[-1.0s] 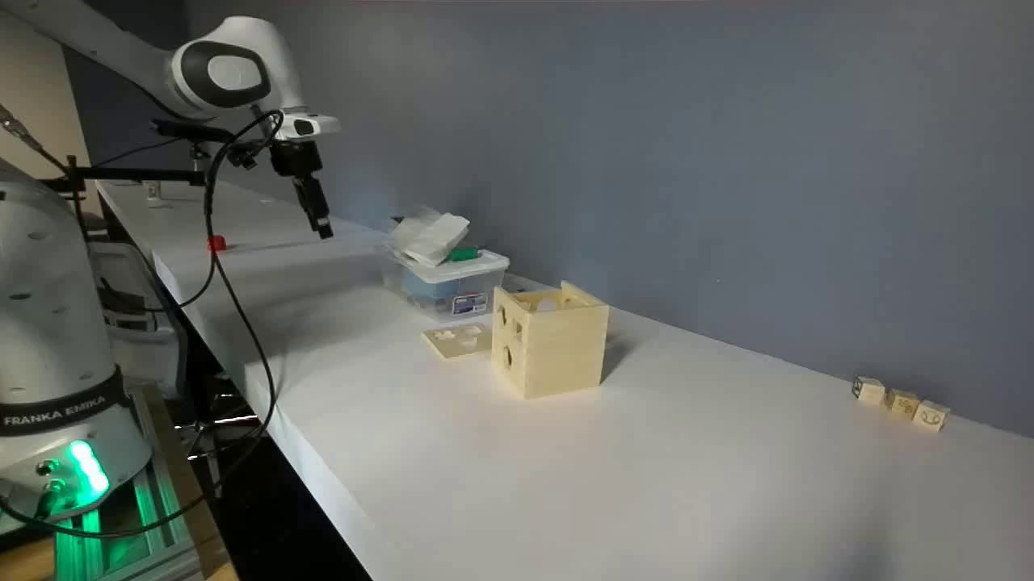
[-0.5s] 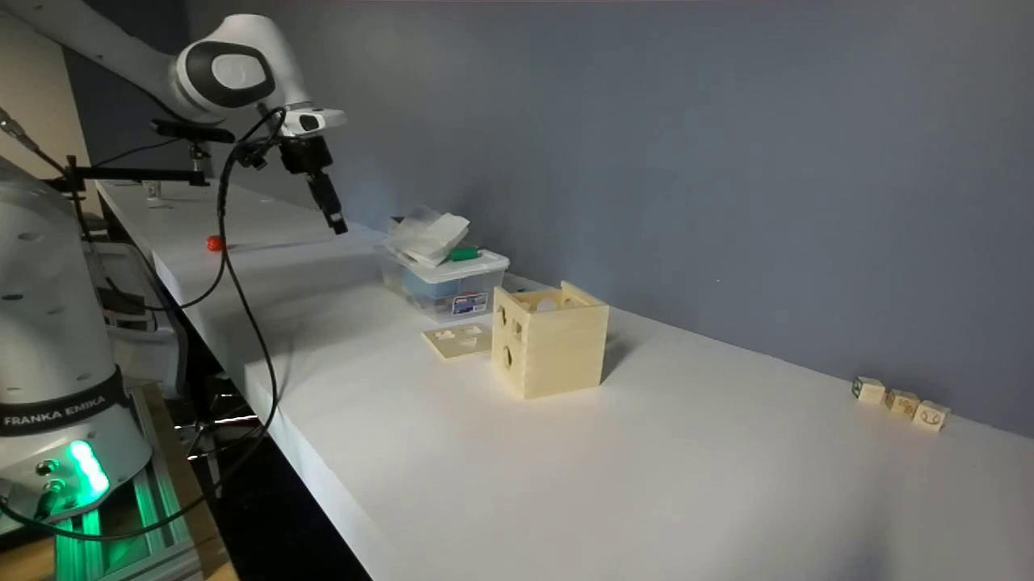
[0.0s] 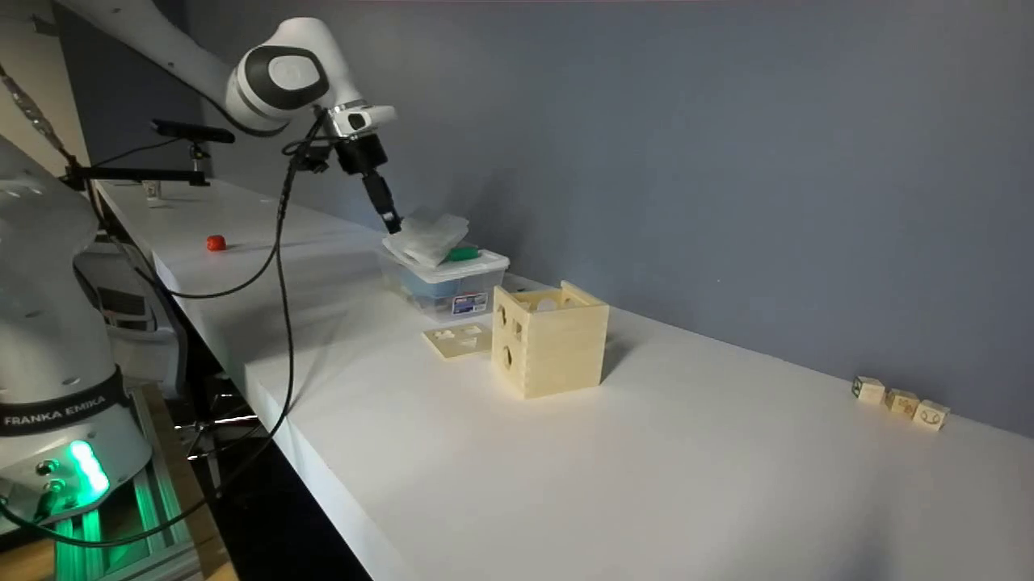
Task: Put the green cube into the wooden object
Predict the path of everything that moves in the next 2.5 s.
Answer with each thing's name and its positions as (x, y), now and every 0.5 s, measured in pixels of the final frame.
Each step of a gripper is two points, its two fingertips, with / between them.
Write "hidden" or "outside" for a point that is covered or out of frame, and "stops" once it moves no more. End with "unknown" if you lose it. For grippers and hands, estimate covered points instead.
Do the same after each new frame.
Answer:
gripper: (396, 231)/(396, 225) (432, 225)/(438, 216) (437, 227)/(442, 218) (458, 236)/(460, 227) (458, 243)/(461, 234) (465, 260)/(468, 254)

